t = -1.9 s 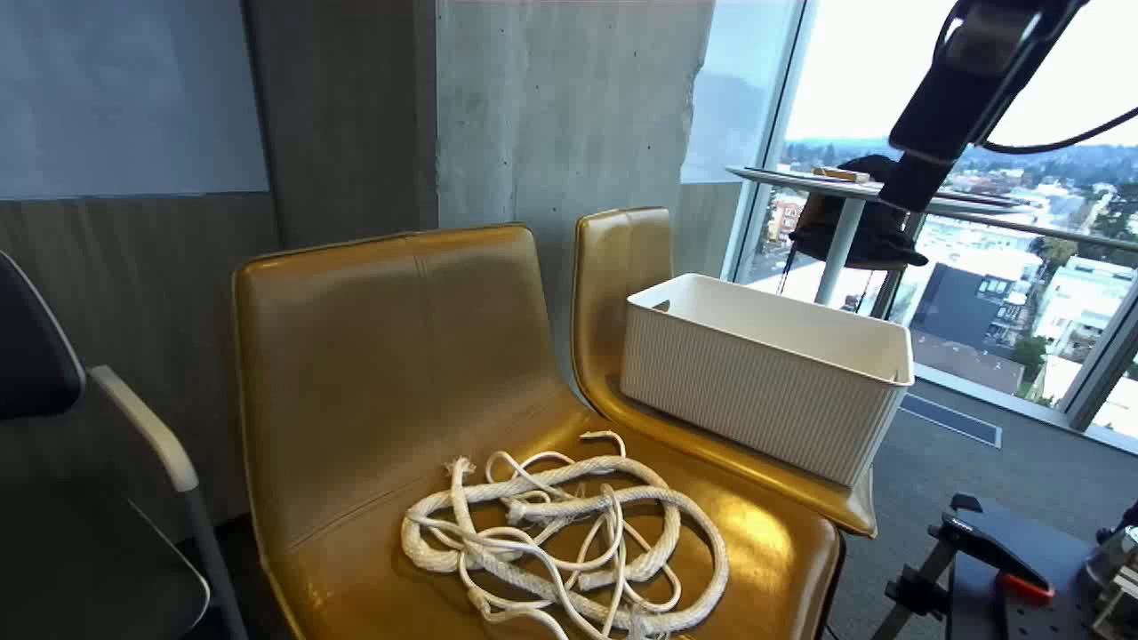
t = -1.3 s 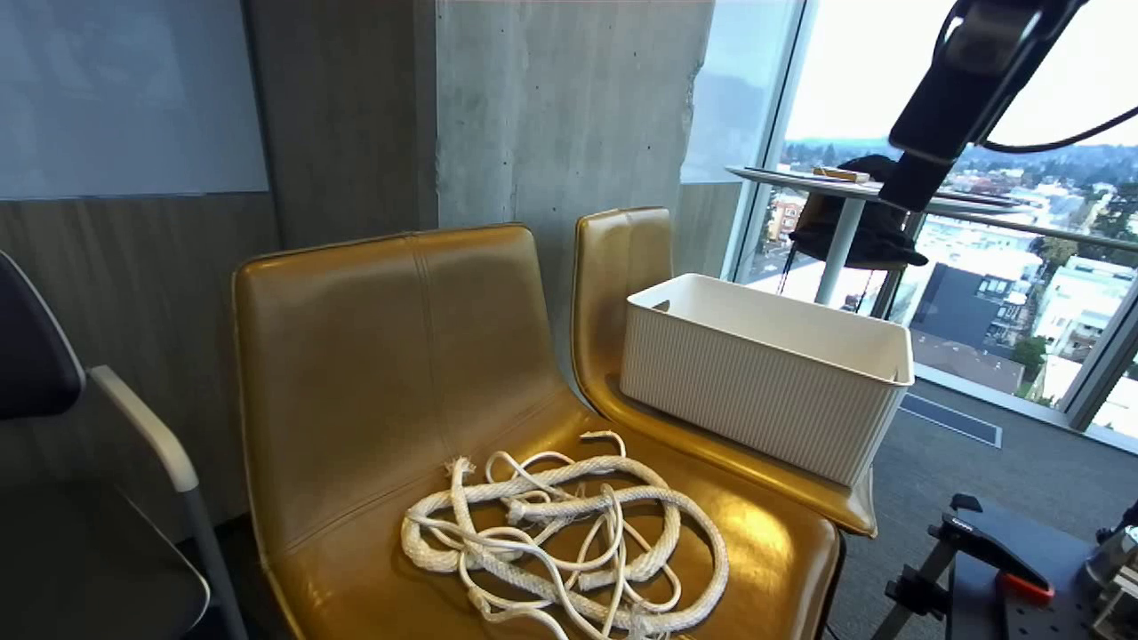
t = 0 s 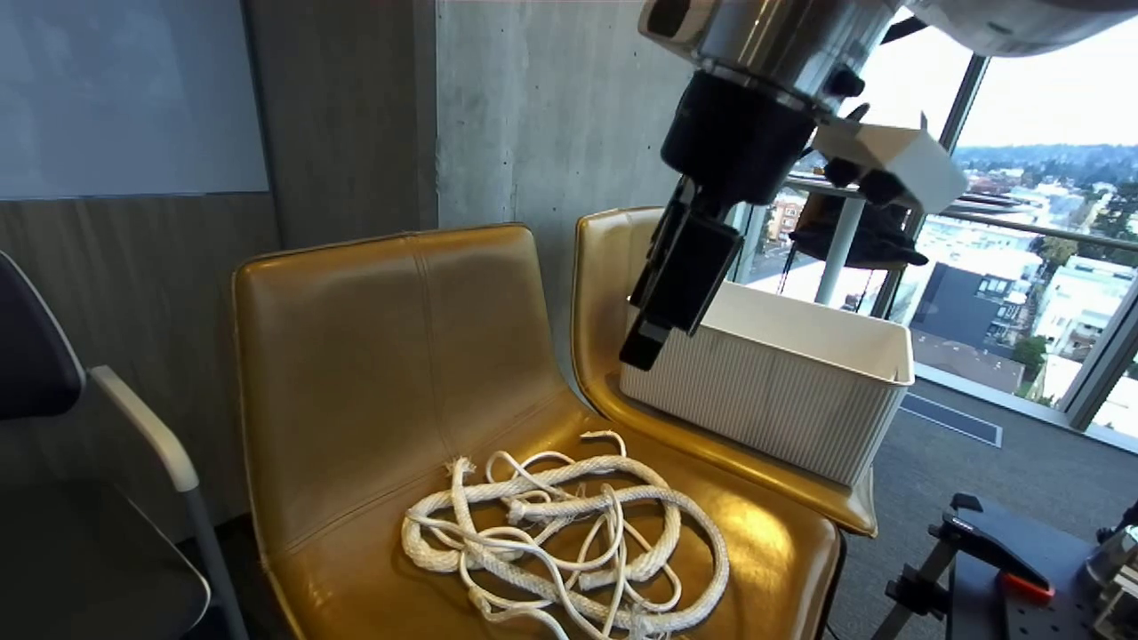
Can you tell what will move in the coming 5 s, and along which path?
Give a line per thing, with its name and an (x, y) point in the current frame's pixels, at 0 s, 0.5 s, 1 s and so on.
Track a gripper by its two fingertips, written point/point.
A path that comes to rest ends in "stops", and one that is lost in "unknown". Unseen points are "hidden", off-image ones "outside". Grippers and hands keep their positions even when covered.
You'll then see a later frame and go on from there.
long thin white rope: (557, 553) (557, 553) (557, 553) (557, 553) (554, 545) (552, 528) (559, 448) (595, 363) (640, 282) (672, 249) (695, 249)
thick white braided rope: (539, 521) (539, 521) (539, 521) (539, 521) (539, 521) (539, 521) (539, 521) (534, 511) (527, 498) stops
thin frayed white rope: (549, 553) (549, 553) (549, 553) (549, 553) (547, 549) (546, 548) (543, 548) (534, 554) (522, 563) stops
gripper: (640, 308)/(635, 360) (603, 390)/(608, 452) (591, 482)/(614, 558) (588, 533)/(621, 609) (579, 541)/(597, 583) (566, 494)/(567, 496) (574, 275)/(575, 277) (637, 12)/(637, 13) outside outside outside

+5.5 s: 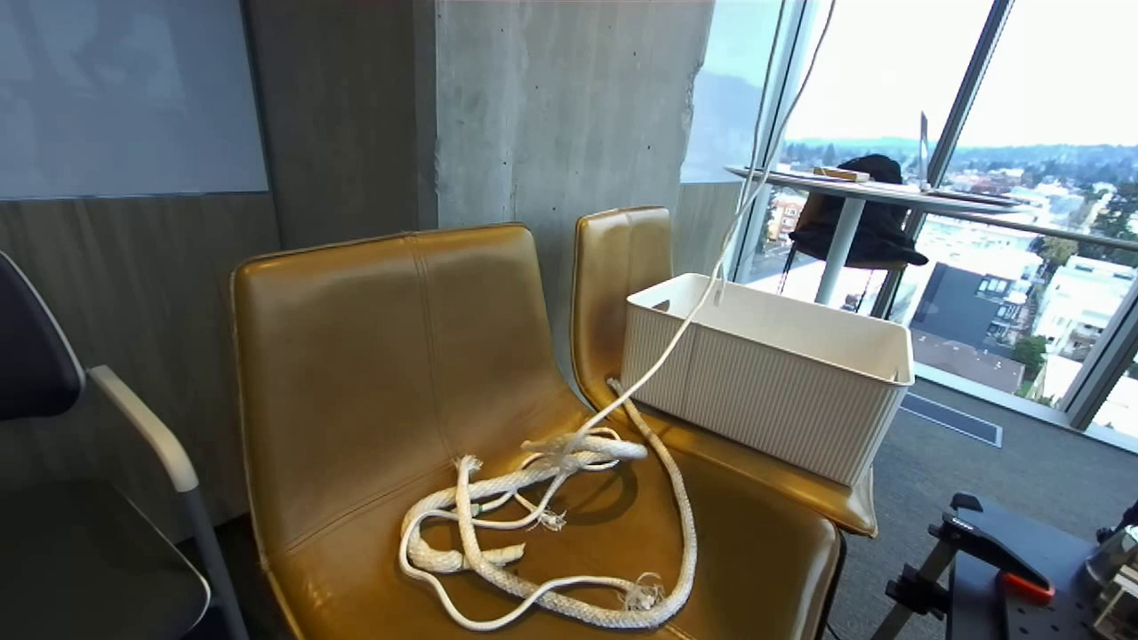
long thin white rope: (720, 249) (721, 286) (721, 324) (721, 360) (712, 376) (703, 392) (695, 405) stops
gripper: outside (808, 65)/(808, 65) (849, 171)/(849, 171) (843, 245)/(843, 246) (822, 275)/(822, 277) (830, 238)/(828, 244) (802, 223)/(790, 250) (686, 284)/(670, 327) (619, 401)/(622, 474) (620, 439)/(642, 507) (607, 487)/(638, 552)

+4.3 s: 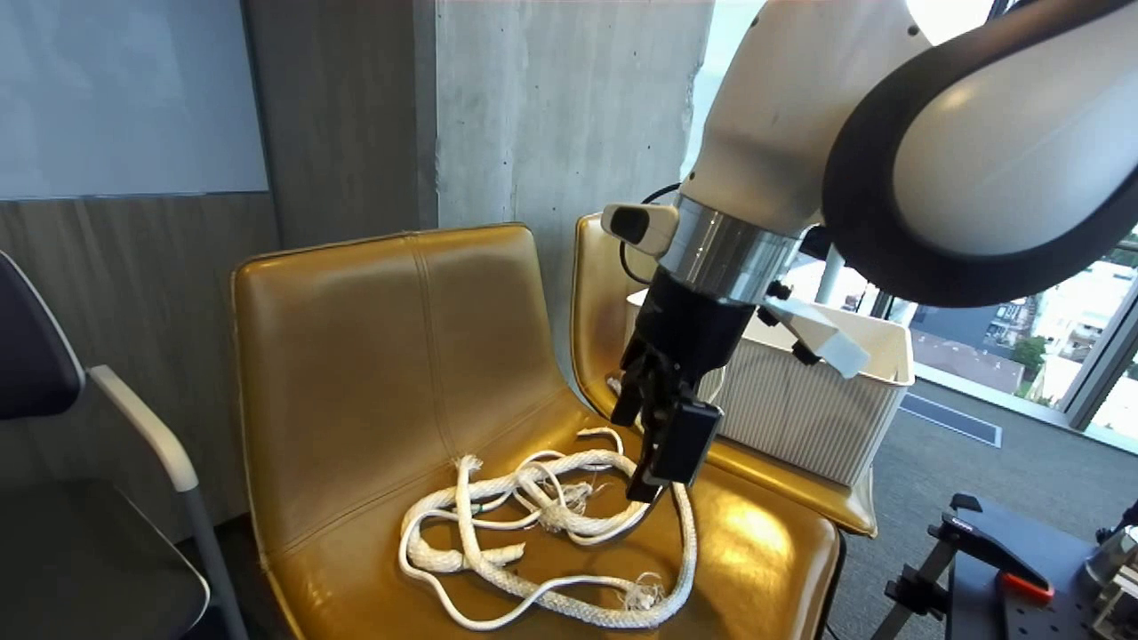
long thin white rope: (695, 405) (695, 405) (695, 405) (695, 405) (692, 402) (682, 386) (674, 299) (708, 212) (754, 214) (800, 254) (846, 295)
thick white braided rope: (525, 510) (525, 510) (525, 510) (525, 510) (519, 505) (542, 450) (600, 322) (678, 167) (742, 149) (800, 197) (857, 245)
thin frayed white rope: (517, 567) (517, 567) (517, 567) (517, 567) (517, 567) (529, 556) (554, 538) (562, 532) stops
short thin white rope: (573, 459) (573, 459) (573, 459) (573, 459) (573, 459) (574, 465) (605, 451) (617, 447) stops
gripper: (620, 426)/(637, 495) (612, 481)/(642, 549) (605, 473)/(635, 530) (611, 489)/(637, 540) (615, 502)/(624, 520) (618, 412)/(620, 418) (635, 212)/(635, 217) (708, 56)/(707, 59) (764, 54)/(763, 56) (846, 129)/(845, 131) (875, 175)/(875, 178)

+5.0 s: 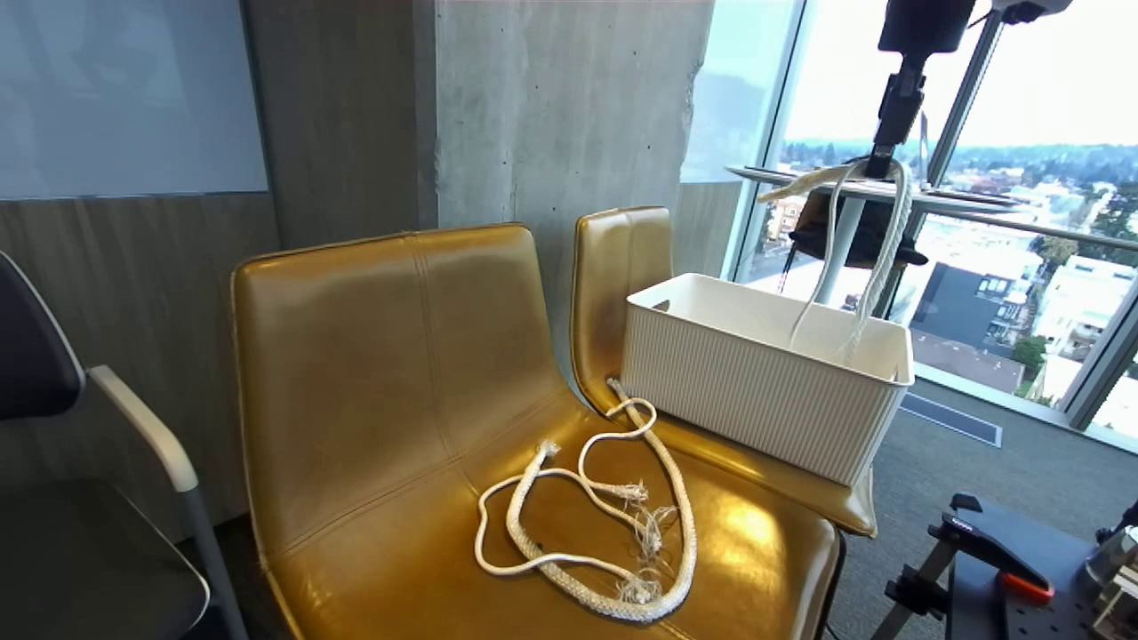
thick white braided rope: (857, 245) (836, 245) (828, 304) (823, 363) (823, 363) hidden hidden hidden hidden hidden hidden
thick white braided rope: (608, 519) (608, 519) (608, 519) (608, 519) (608, 519) (608, 519) (608, 519) (608, 519) (608, 519) (590, 503) (567, 459)
thin frayed white rope: (562, 532) (562, 532) (562, 532) (562, 532) (562, 532) (562, 532) (562, 532) (562, 532) (562, 532) (550, 523) (517, 498)
gripper: (875, 175)/(875, 178) (854, 180)/(854, 182) (831, 160)/(826, 170) (762, 186)/(758, 208) (717, 301)/(744, 337) (702, 407)/(766, 470) (690, 457)/(759, 519) (681, 512)/(748, 573) (663, 541)/(715, 587) (667, 541)/(681, 553) (642, 446)/(648, 452)

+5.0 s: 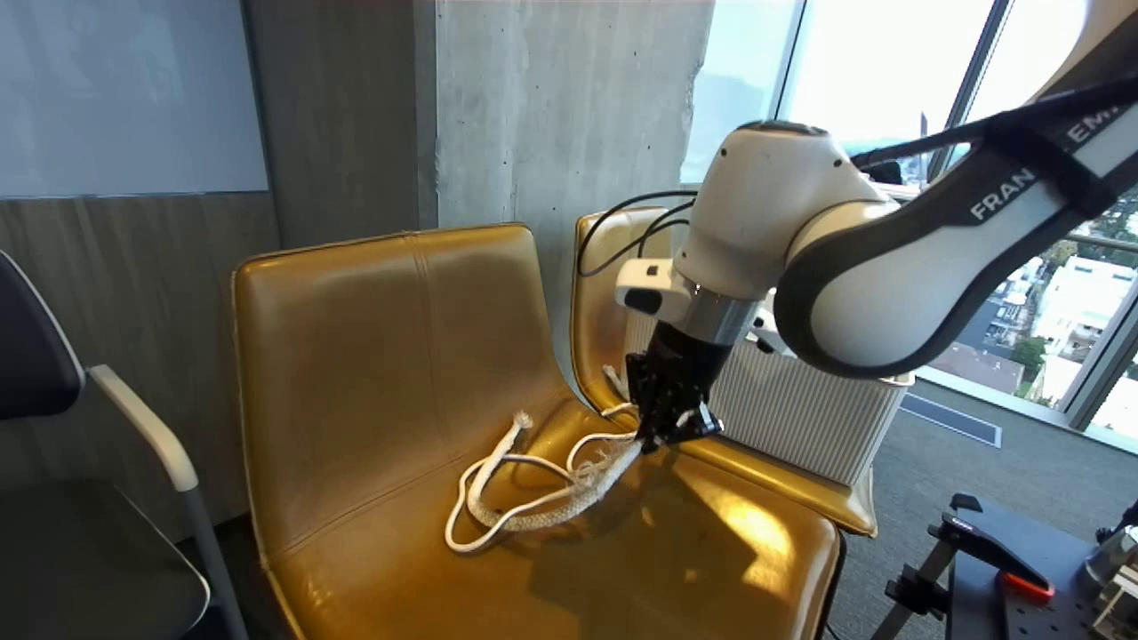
thick white braided rope: (567, 459) (601, 304) (644, 162) (691, 57) (742, 23) (775, 37) (802, 68) (823, 110) (823, 154) (813, 162) hidden
thin frayed white rope: (517, 498) (572, 390) (627, 281) (674, 195) (705, 156) (734, 157) (763, 173) (796, 199) (820, 230) (820, 235) hidden
gripper: (642, 446)/(648, 452) (634, 239)/(636, 245) (680, 57)/(680, 61) outside outside outside outside (859, 37)/(859, 40) (859, 77)/(859, 80) (847, 82)/(846, 88) (836, 85)/(833, 104)

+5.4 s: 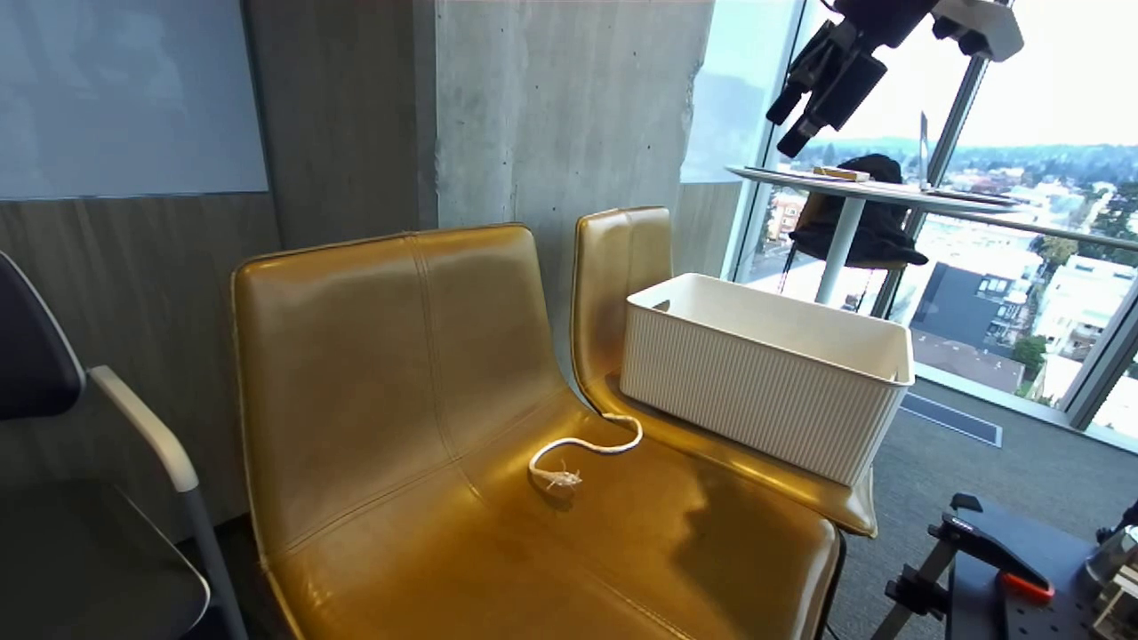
gripper: (771, 124)/(782, 154) (690, 239)/(722, 282) (636, 352)/(680, 404) (594, 407)/(641, 459) (587, 412)/(632, 461) (603, 403)/(642, 449) (606, 403)/(641, 446) (591, 435)/(625, 474) (601, 433)/(633, 470) (612, 443)/(622, 455) (615, 436)/(618, 440)

